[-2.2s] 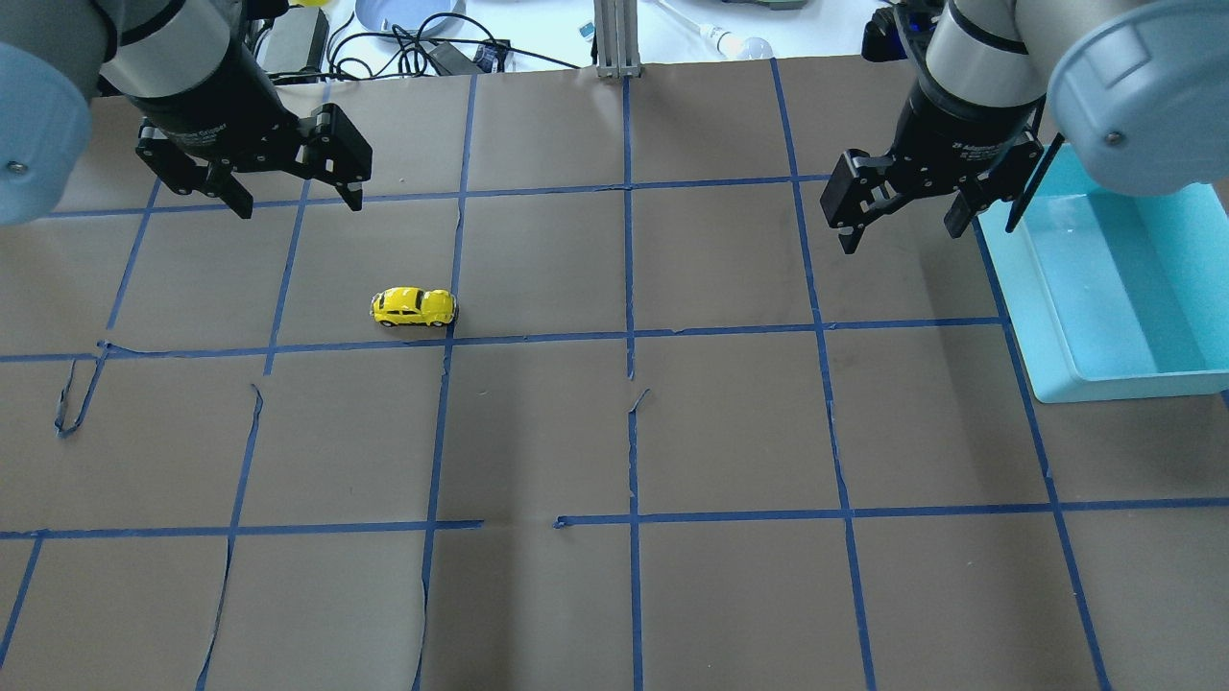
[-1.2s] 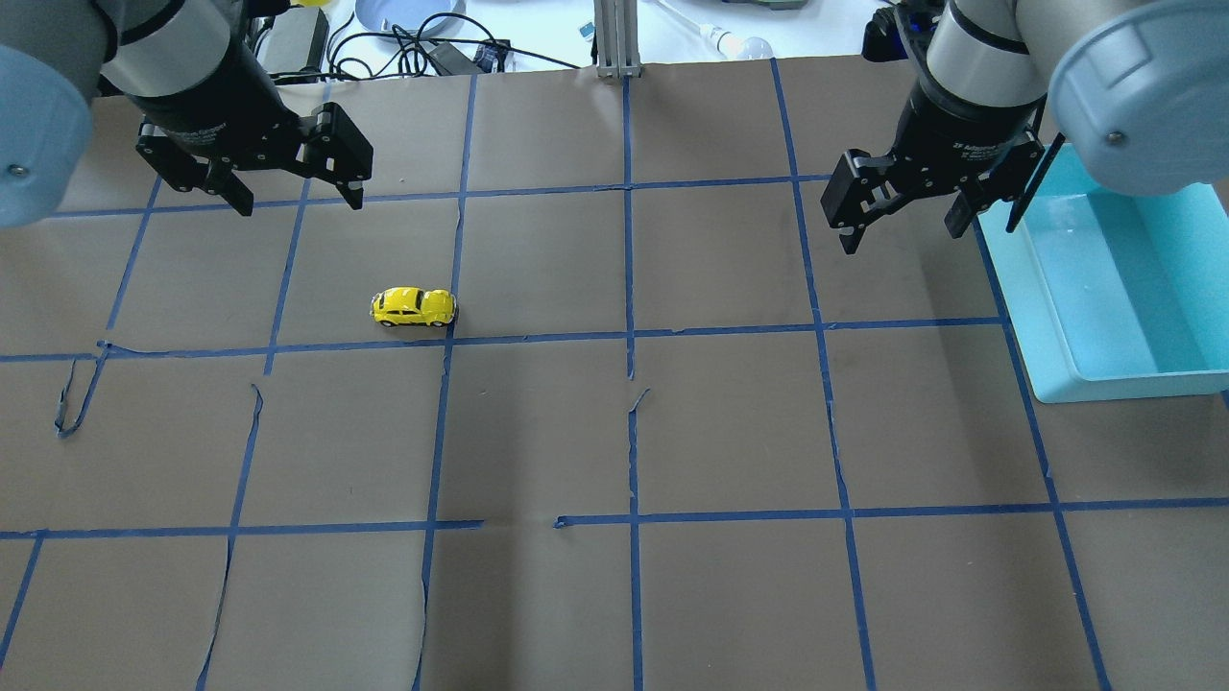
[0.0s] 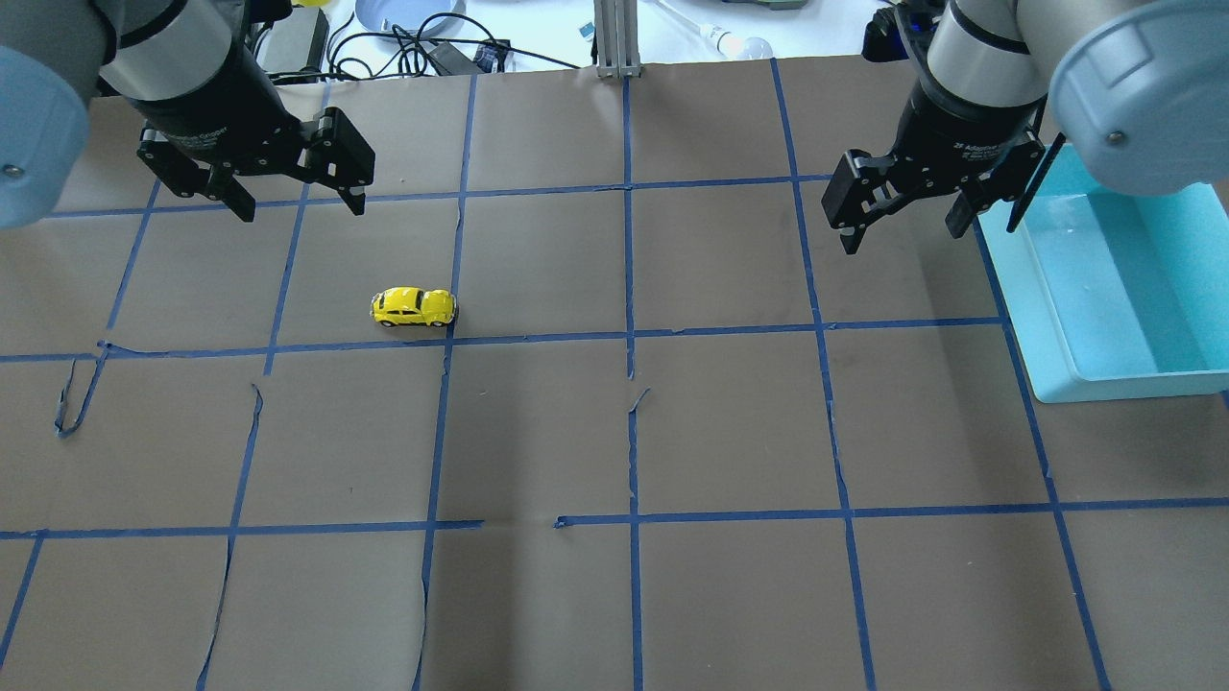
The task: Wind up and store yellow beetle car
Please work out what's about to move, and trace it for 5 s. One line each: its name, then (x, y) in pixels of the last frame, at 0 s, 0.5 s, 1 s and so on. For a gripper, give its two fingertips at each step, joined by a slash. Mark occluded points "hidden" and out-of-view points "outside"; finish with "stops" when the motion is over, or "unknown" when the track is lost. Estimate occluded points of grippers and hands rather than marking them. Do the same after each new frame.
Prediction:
robot's left gripper: (258, 214)/(358, 206) (253, 215)/(354, 207) (255, 215)/(354, 207) (262, 215)/(355, 224) (312, 244)/(370, 286) (362, 243)/(377, 302) (399, 269)/(395, 328) (403, 262)/(398, 320) (411, 271)/(408, 327) (403, 281)/(402, 332) (404, 281)/(405, 329)

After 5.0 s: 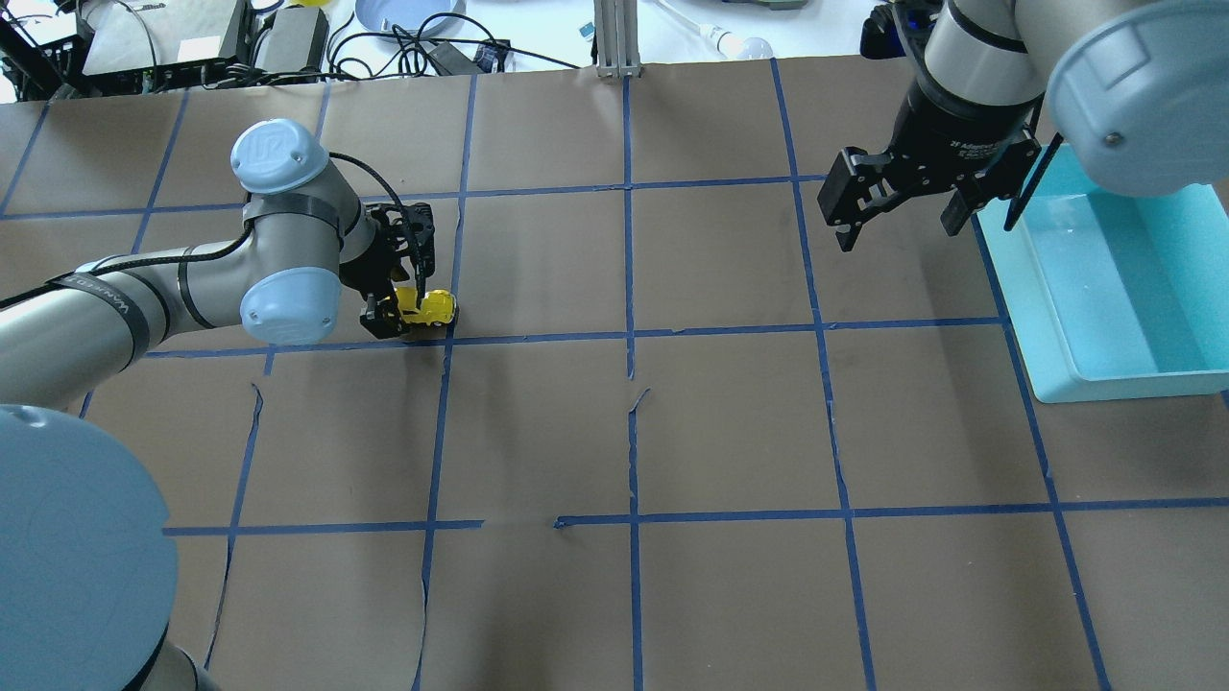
yellow beetle toy car: (413, 307) (413, 308) (414, 311) (403, 311) (394, 311) (372, 312) (347, 313) (327, 314) (313, 315) stops
robot's left gripper: (403, 281)/(405, 329) (412, 285)/(412, 331) (414, 293)/(414, 328) (407, 298)/(406, 326) (396, 298)/(393, 326) (375, 299)/(372, 327) (348, 300)/(344, 328) (331, 300)/(326, 327) (316, 301)/(310, 328) (304, 302)/(298, 329) (297, 296)/(290, 331)

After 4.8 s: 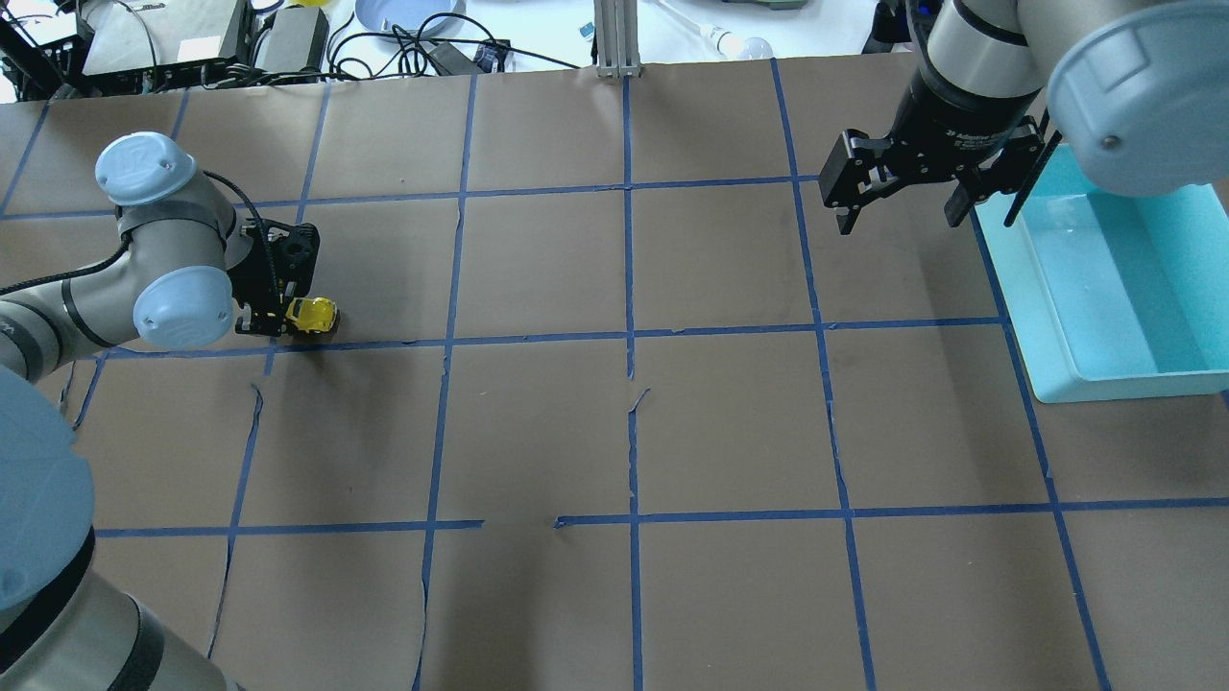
yellow beetle toy car: (296, 315) (336, 318) (359, 321) (359, 321) (359, 321) (357, 321) (356, 322) (336, 323) (310, 326) (292, 328) (295, 328)
robot's left gripper: (298, 301)/(292, 329) (296, 281)/(285, 338) (297, 280)/(286, 338) (335, 273)/(330, 330) (370, 283)/(365, 338) (362, 300)/(356, 350) (359, 308)/(355, 341) (338, 313)/(334, 341) (311, 315)/(306, 343) (290, 317)/(284, 345) (281, 312)/(274, 352)

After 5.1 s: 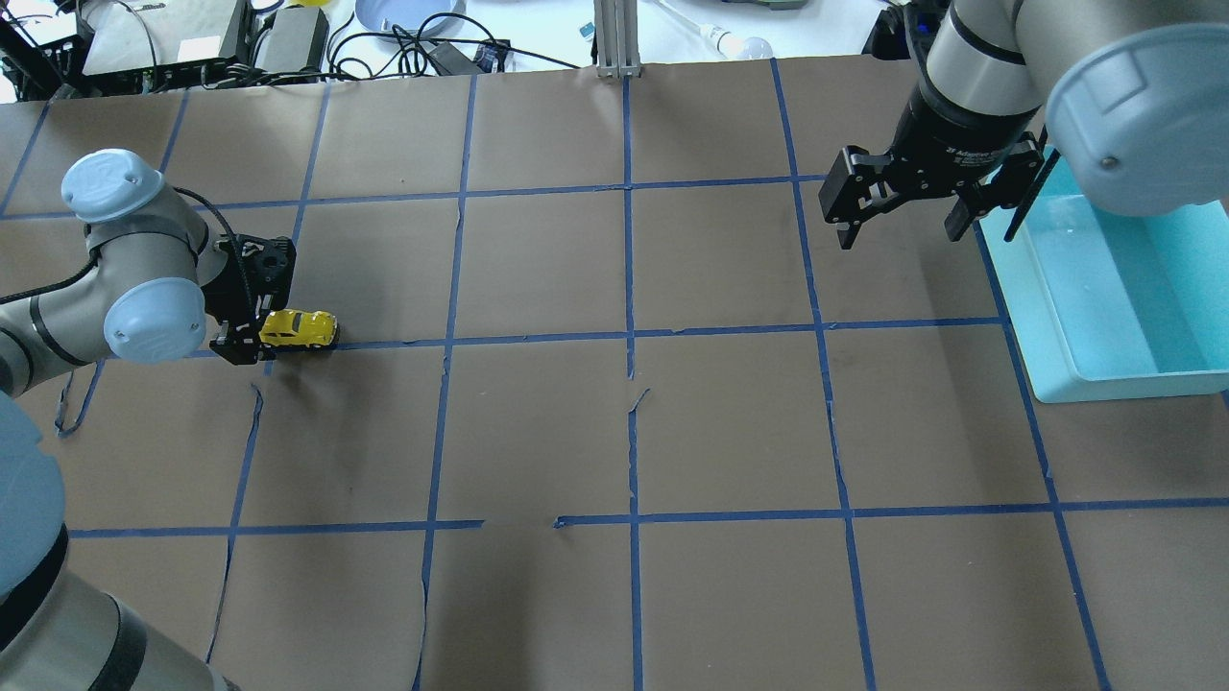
yellow beetle toy car: (296, 328) (396, 331) (553, 335) (664, 338) (718, 340) stops
robot's left gripper: (280, 308)/(272, 355) (277, 298)/(268, 355) (280, 279)/(273, 338) (323, 218)/(335, 278) (371, 165)/(420, 214) (353, 163)/(435, 184) (295, 167)/(392, 178) (285, 179)/(384, 187) (267, 180)/(367, 186) stops
robot's right gripper: (848, 240)/(948, 233) (848, 240)/(948, 234) (848, 240)/(947, 233) (848, 241)/(947, 234) (852, 240)/(950, 230) (835, 248)/(918, 219) (811, 279)/(856, 221) (734, 313)/(761, 251) (727, 348)/(747, 287) (724, 359)/(743, 301) (725, 360)/(741, 312)

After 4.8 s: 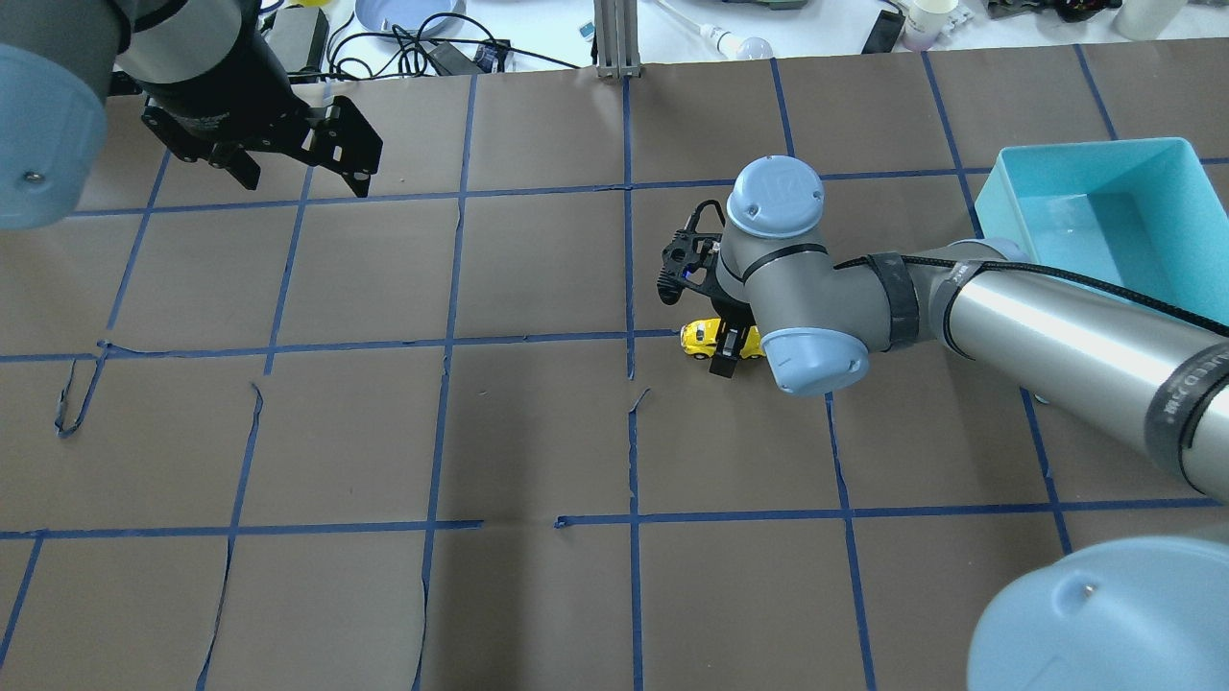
yellow beetle toy car: (726, 340) (730, 325) (776, 259) (945, 168) (1007, 188) (1065, 211) (1123, 234) (1105, 244) (1081, 253) stops
robot's right gripper: (724, 363)/(742, 308) (728, 345)/(737, 317) (776, 273)/(788, 244) (956, 181)/(964, 150) (1139, 199)/(1135, 166) (1171, 230)/(1163, 198) (1153, 247)/(1145, 218) (1118, 259)/(1111, 231) (1111, 255)/(1102, 208) (1167, 225)/(1174, 160) (1195, 204)/outside

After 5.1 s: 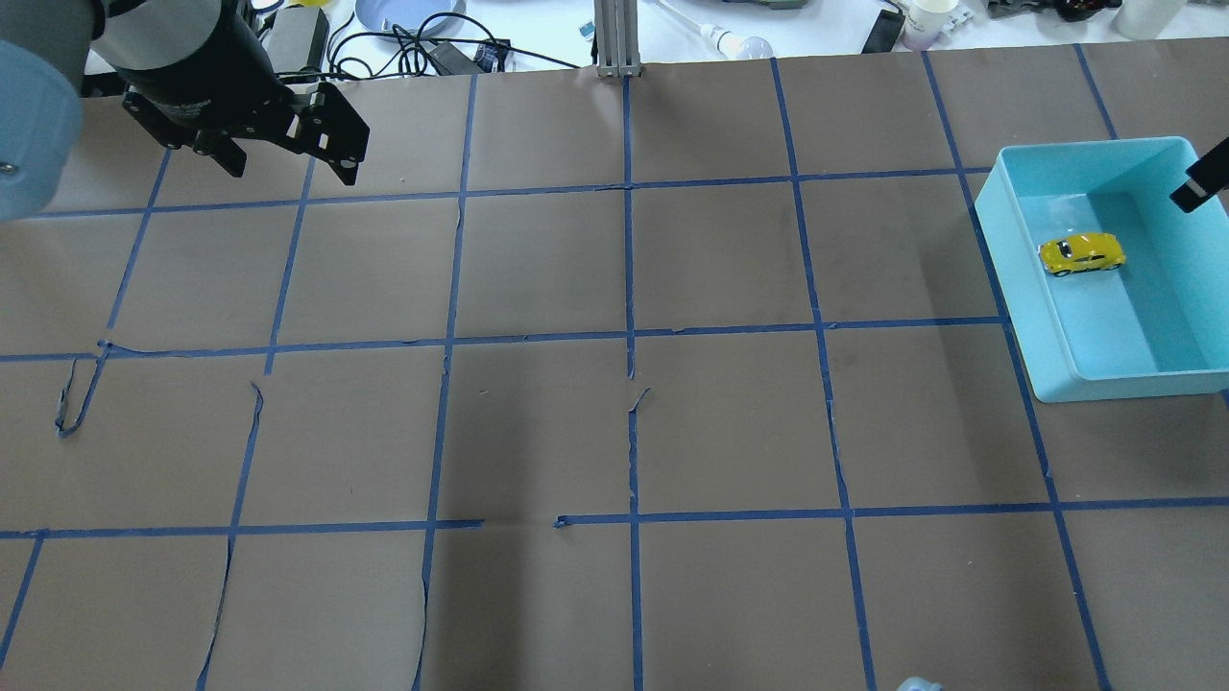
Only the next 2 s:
robot's right gripper: (1185, 201)/outside (1025, 181)/(1123, 175) (902, 191)/(1006, 194) (867, 215)/(973, 220) (863, 219)/(969, 221)

